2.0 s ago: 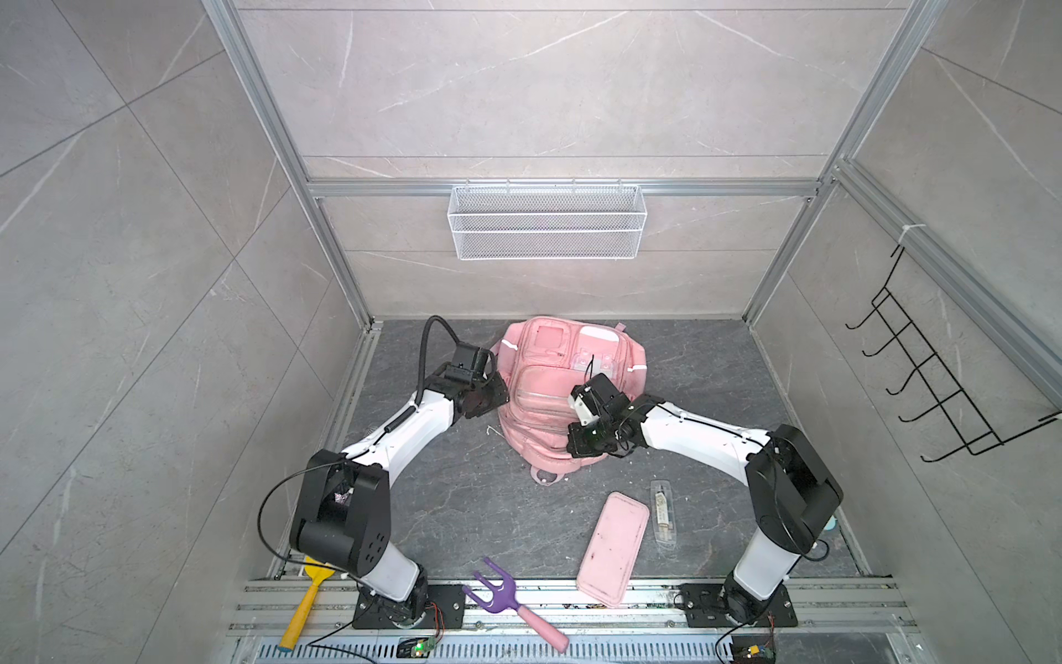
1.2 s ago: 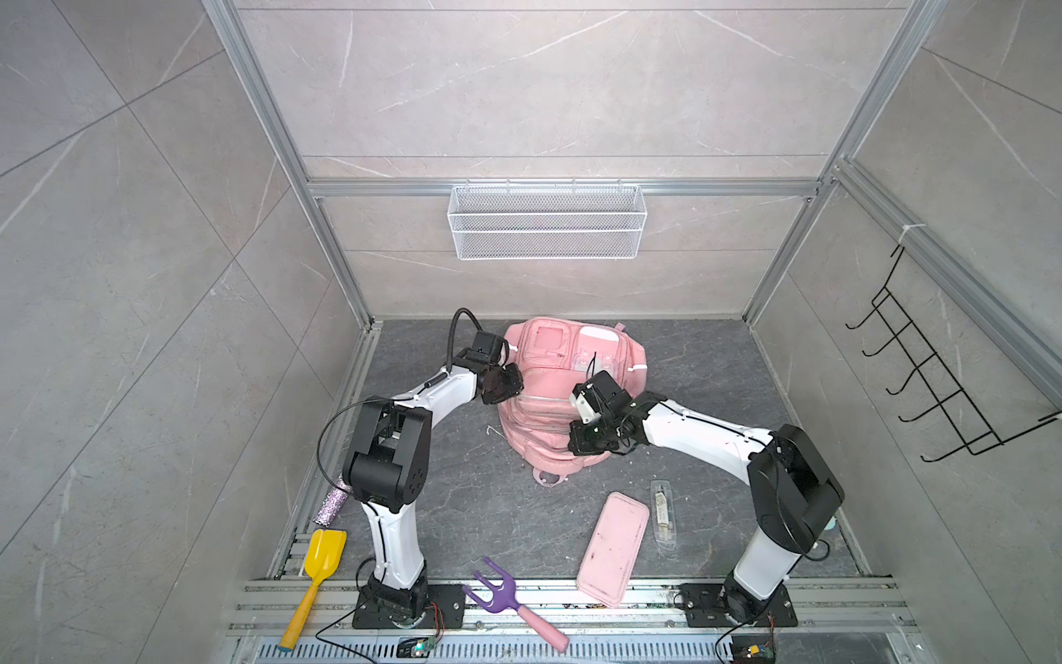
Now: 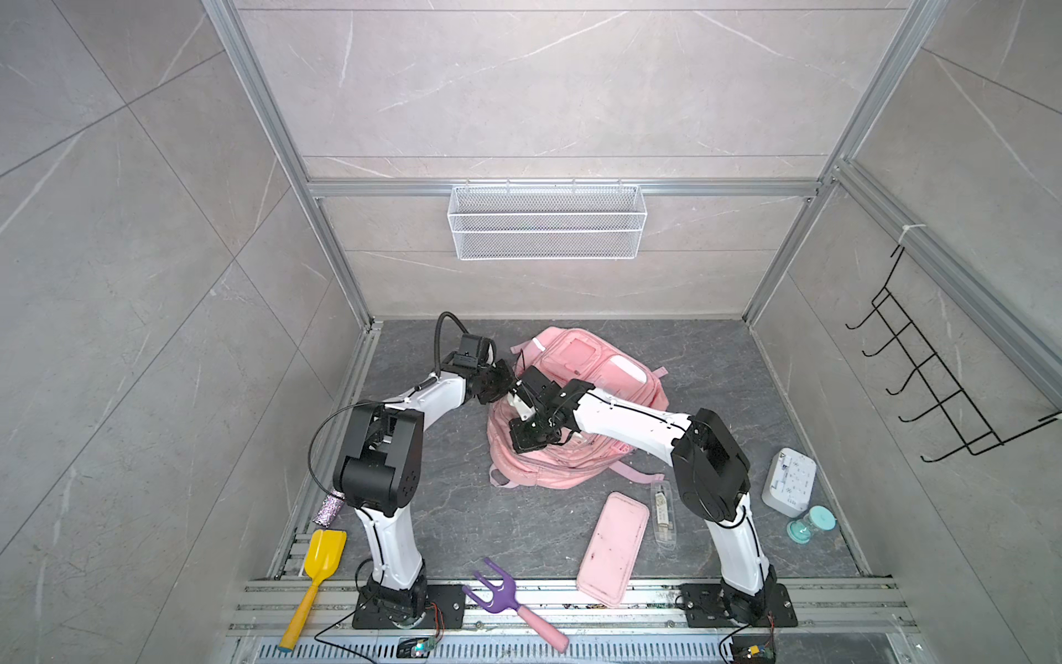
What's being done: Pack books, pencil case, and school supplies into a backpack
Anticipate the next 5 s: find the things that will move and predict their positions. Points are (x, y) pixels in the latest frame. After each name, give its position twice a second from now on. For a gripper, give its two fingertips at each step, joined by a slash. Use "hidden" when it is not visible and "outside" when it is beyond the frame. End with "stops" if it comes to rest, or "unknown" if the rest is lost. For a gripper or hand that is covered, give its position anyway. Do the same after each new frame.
pink backpack: (574, 410) (582, 412) (592, 407) (594, 407) (552, 400) (544, 402) (546, 405) (535, 390) (537, 392) (544, 397) (549, 400)
robot's left gripper: (514, 385)/(519, 382) (511, 364)/(525, 356) (532, 373)/(547, 367) (551, 376)/(551, 376) (500, 391)/(501, 391) (499, 391)/(499, 391) (496, 394)/(496, 393) (499, 405)/(499, 404) (504, 410)/(504, 410) (507, 418)/(513, 412) (482, 408)/(492, 400)
robot's right gripper: (515, 447)/(517, 446) (542, 453)/(545, 453) (564, 455)/(566, 455) (565, 457)/(567, 457) (560, 451)/(562, 451) (530, 455)/(532, 454) (506, 458)/(508, 458) (547, 439)/(549, 439) (537, 445)/(539, 444) (519, 445)/(522, 445) (538, 448)/(541, 448)

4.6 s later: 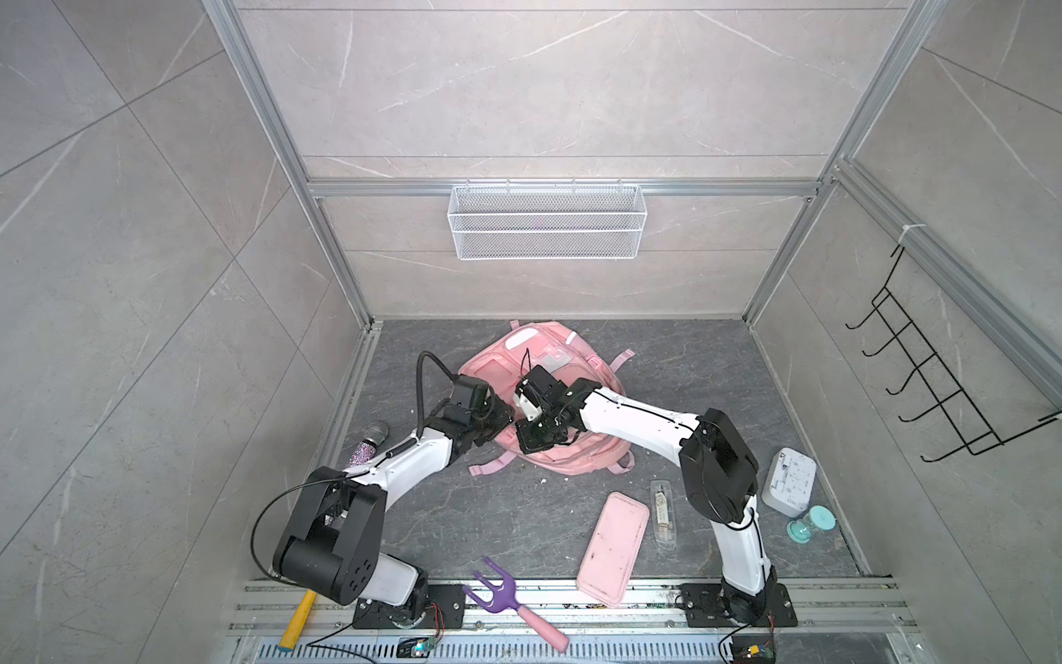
robot's left gripper: (503, 418)/(512, 410) (484, 411)/(494, 402) (494, 405)/(494, 405) (492, 401)/(492, 401) (492, 405)/(497, 401) (485, 397)/(504, 387) (544, 429)/(569, 433) (588, 484)/(619, 505) (607, 513)/(636, 541) (601, 517)/(632, 542) (577, 508)/(610, 523)
robot's right gripper: (522, 447)/(524, 447) (539, 447)/(541, 447) (523, 443)/(526, 443) (501, 431)/(504, 430) (498, 437)/(518, 432) (551, 434)/(572, 430) (614, 428)/(640, 432) (650, 415)/(679, 427) (650, 415)/(677, 428) (643, 426)/(669, 438) (620, 458)/(647, 464)

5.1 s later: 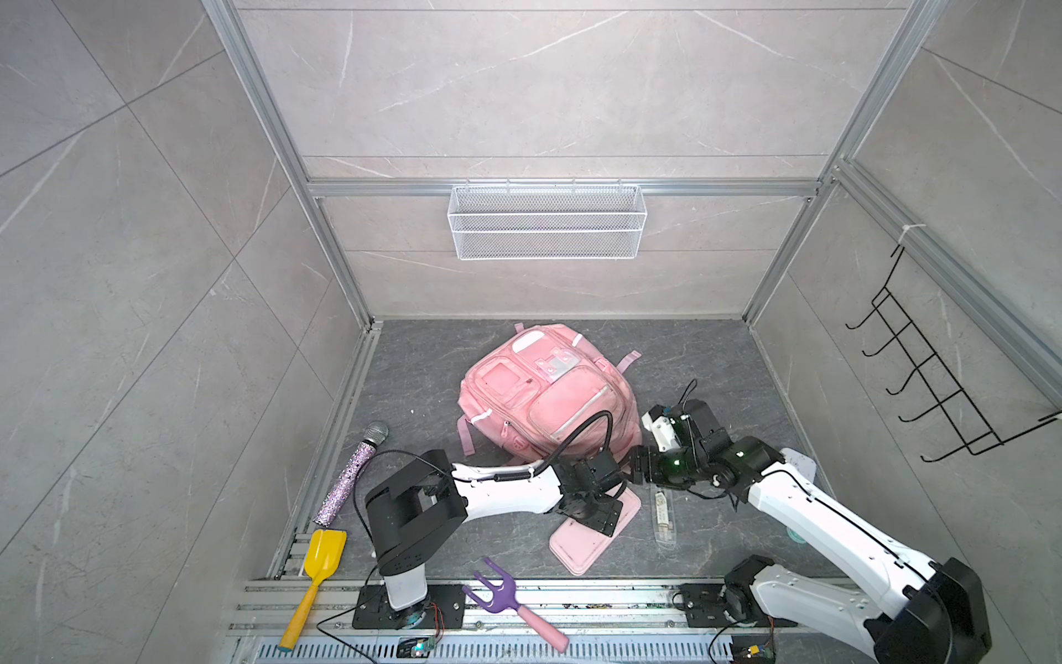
pink pencil case: (594, 530) (581, 525) (571, 528) (571, 528) (585, 531) (590, 532) (590, 532) (587, 530) (585, 526) (584, 521) (596, 521)
robot's left gripper: (577, 508)/(609, 522) (562, 506)/(595, 517) (539, 517)/(570, 528) (546, 521)/(572, 529) (565, 529)/(587, 535) (572, 526)/(583, 529) (571, 524)/(581, 526) (569, 522)/(581, 524) (568, 518)/(575, 518) stops
robot's right gripper: (617, 470)/(644, 474) (619, 525)/(647, 531) (598, 528)/(626, 534) (589, 526)/(617, 535) (588, 522)/(612, 534) (592, 522)/(612, 535) (592, 527)/(611, 538) (593, 527)/(608, 536) (590, 526)/(603, 534) (578, 517)/(588, 523) (591, 520)/(598, 524)

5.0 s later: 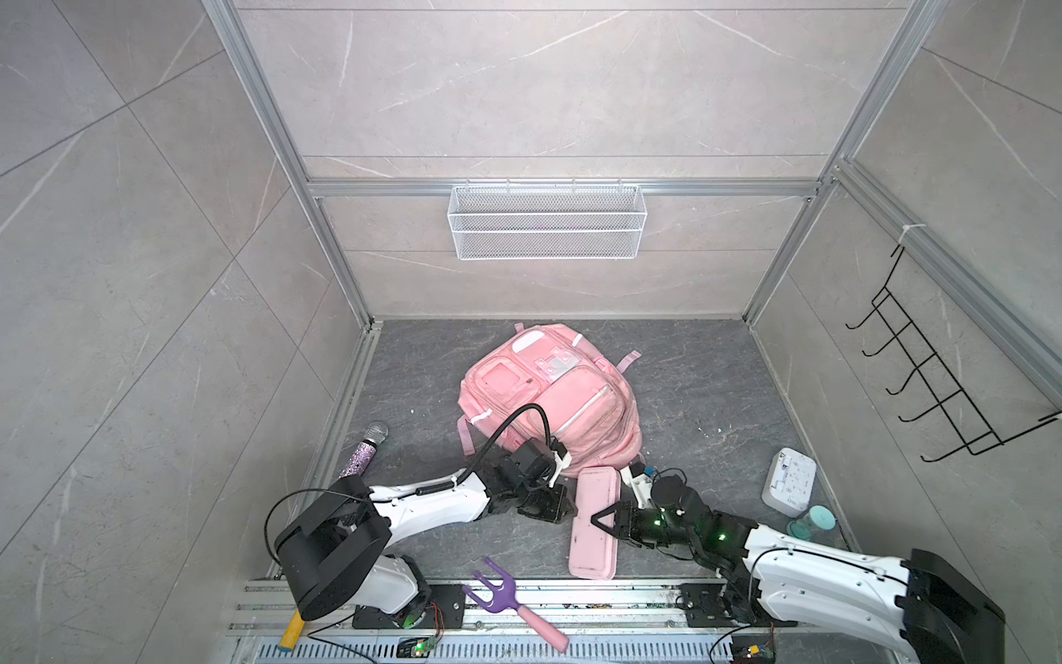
pink pencil case: (596, 521) (619, 491) (649, 435) (654, 431) (659, 428) hidden hidden hidden hidden hidden hidden
robot's left gripper: (569, 513)/(576, 514) (554, 449)/(570, 452) (566, 414)/(584, 421) (587, 421)/(605, 435) (588, 430)/(588, 430) (573, 382)/(573, 382) (573, 379)/(573, 379) (566, 369)/(566, 369) (559, 366)/(559, 366) (559, 370)/(559, 370) (582, 381)/(582, 381)
robot's right gripper: (591, 520)/(598, 524) (614, 489)/(623, 491) (645, 431)/(654, 437) (667, 411)/(672, 419) (661, 420)/(666, 428) (648, 422)/(653, 429) (601, 409)/(606, 417) (558, 377)/(561, 386) (530, 369)/(538, 386) (553, 371)/(571, 387) (597, 410)/(618, 424)

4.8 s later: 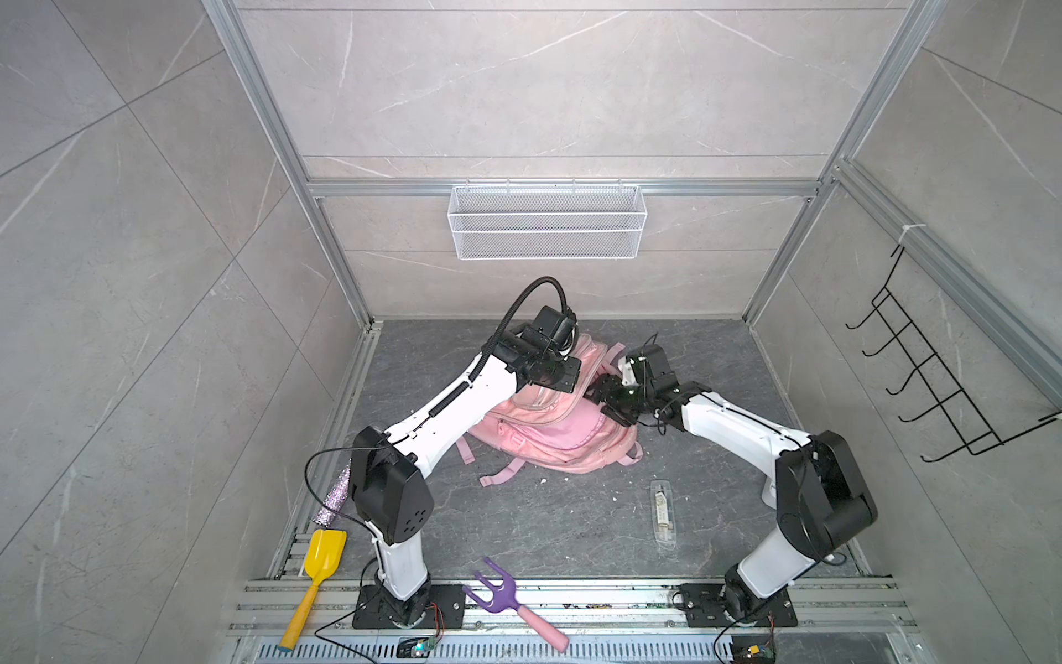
robot's left gripper: (568, 376)/(568, 376) (576, 381)/(595, 387) (469, 404)/(492, 400) (449, 422)/(470, 410) (469, 423)/(469, 423) (476, 435)/(476, 435) (484, 448)/(484, 448) stops
robot's right gripper: (582, 394)/(601, 409) (607, 417)/(628, 429) (574, 445)/(594, 450) (536, 470)/(556, 470) (546, 459)/(566, 460) (525, 461)/(539, 460) (522, 457)/(536, 455) (514, 453)/(528, 450) stops

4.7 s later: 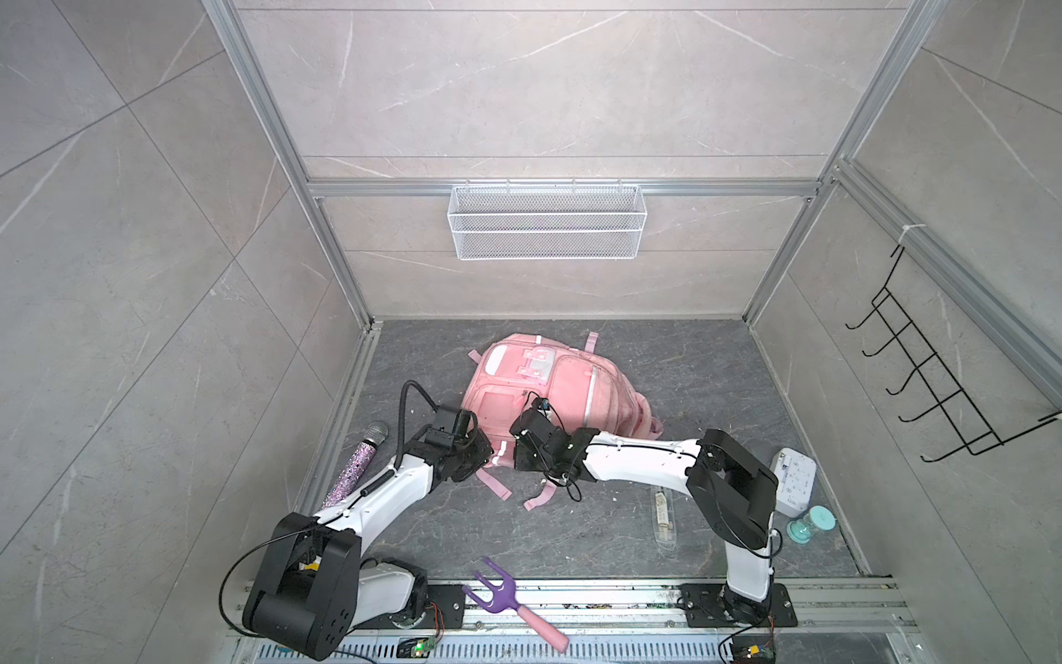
robot's left gripper: (489, 454)/(489, 454) (489, 455)/(489, 455) (489, 455)/(489, 455) (489, 455)/(489, 455) (489, 456)/(489, 456) (484, 450)/(484, 450) (468, 428)/(468, 428) (465, 407)/(465, 407) (458, 396)/(470, 382) (476, 430)/(493, 419) (494, 437)/(500, 433)
robot's right gripper: (515, 452)/(531, 452) (516, 448)/(529, 450) (525, 446)/(531, 448) (525, 446)/(532, 448) (528, 447)/(531, 448) (526, 455)/(529, 455) (558, 472)/(561, 472) (597, 455)/(600, 455) (563, 464)/(565, 463) (514, 458)/(517, 457) (511, 459)/(514, 458)

